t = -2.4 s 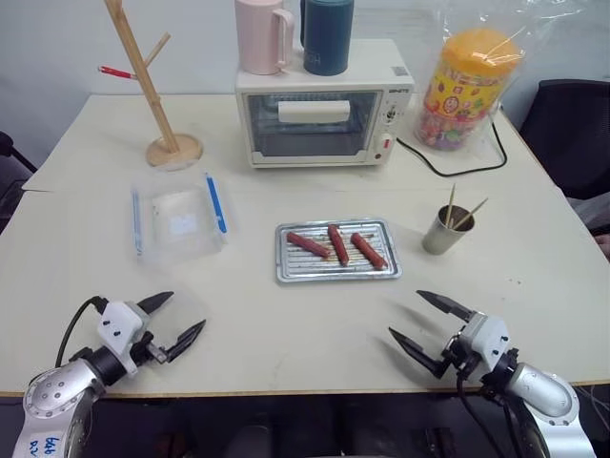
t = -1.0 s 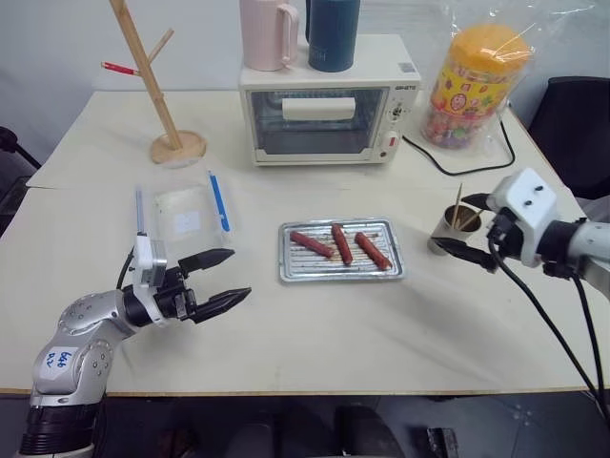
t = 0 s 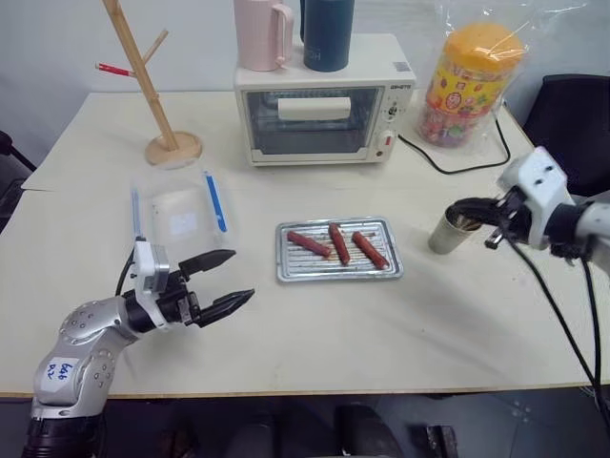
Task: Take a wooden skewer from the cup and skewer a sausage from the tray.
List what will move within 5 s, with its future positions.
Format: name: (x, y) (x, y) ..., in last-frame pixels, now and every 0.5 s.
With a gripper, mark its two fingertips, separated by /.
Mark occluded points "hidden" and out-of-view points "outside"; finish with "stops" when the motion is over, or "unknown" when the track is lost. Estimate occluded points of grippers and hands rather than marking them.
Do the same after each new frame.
wooden skewer: (448, 223) (415, 177) (329, 217) (310, 230) (307, 218) (221, 274) (189, 293) (198, 289) (202, 287) stops
left gripper: (236, 252)/(254, 290) (247, 232)/(265, 266) (294, 219)/(307, 252) (312, 218)/(318, 235) (306, 215)/(308, 221) (222, 273)/(224, 278) (192, 291)/(194, 295) (201, 286)/(203, 290) (205, 284)/(207, 288) stops
right gripper: (455, 202)/(451, 208) (448, 135)/(445, 140) (364, 172)/(361, 177) (343, 188)/(339, 194) (349, 187)/(345, 194) (405, 276)/(393, 308) (405, 249)/(384, 283) (381, 235)/(359, 261) (374, 236)/(355, 257) (371, 237)/(356, 255) (370, 238)/(357, 252)

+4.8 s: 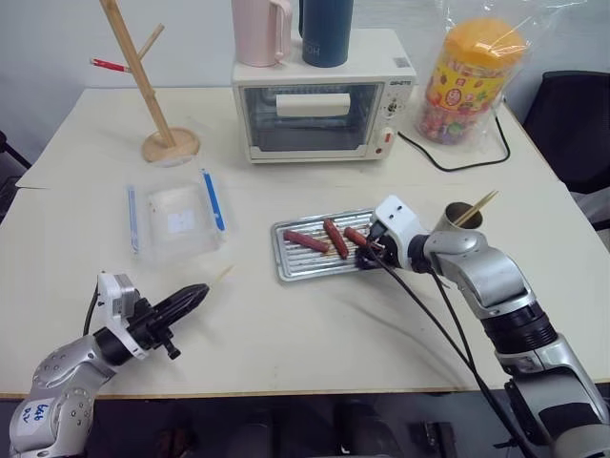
wooden skewer: (204, 287) (204, 287) (213, 291) (244, 295) (271, 293) (273, 290) (272, 288) (269, 291) (270, 294) (272, 297) (273, 299)
red sausage: (365, 243) (366, 243) (370, 241) (360, 260) (339, 294) (338, 298) (339, 302) (339, 299) (339, 303) (337, 307) (336, 308)
left gripper: (207, 284)/(209, 288) (207, 284)/(209, 288) (217, 287)/(219, 291) (246, 291)/(247, 296) (269, 289)/(268, 294) (270, 286)/(269, 292) (270, 284)/(269, 291) (268, 287)/(267, 294) (270, 290)/(269, 297) (270, 293)/(269, 300) (271, 294)/(270, 301)
right gripper: (370, 238)/(356, 253) (371, 238)/(359, 251) (376, 236)/(366, 249) (369, 255)/(362, 270) (349, 288)/(344, 305) (349, 293)/(343, 309) (349, 296)/(343, 312) (350, 293)/(344, 310) (349, 297)/(344, 314) (348, 301)/(342, 318) (347, 302)/(341, 318)

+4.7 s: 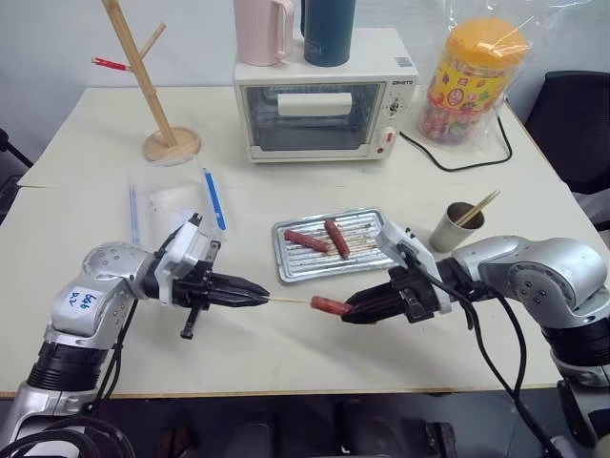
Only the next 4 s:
wooden skewer: (272, 299) (274, 299) (277, 299) (281, 300) (285, 300) (289, 300) (257, 274) (203, 225) (160, 185)
red sausage: (336, 308) (336, 308) (336, 307) (333, 305) (331, 304) (330, 303) (290, 267) (225, 204) (173, 156)
left gripper: (270, 294)/(269, 302) (272, 294)/(271, 301) (275, 294)/(273, 301) (279, 295)/(278, 302) (283, 295)/(282, 302) (287, 296)/(286, 302) (254, 271)/(255, 278) (200, 226)/(203, 230) (157, 188)/(161, 190)
right gripper: (347, 302)/(341, 319) (346, 302)/(341, 318) (346, 302)/(340, 318) (342, 299)/(337, 317) (340, 297)/(335, 317) (339, 295)/(333, 318) (360, 280)/(352, 310) (396, 253)/(378, 292) (425, 228)/(398, 277)

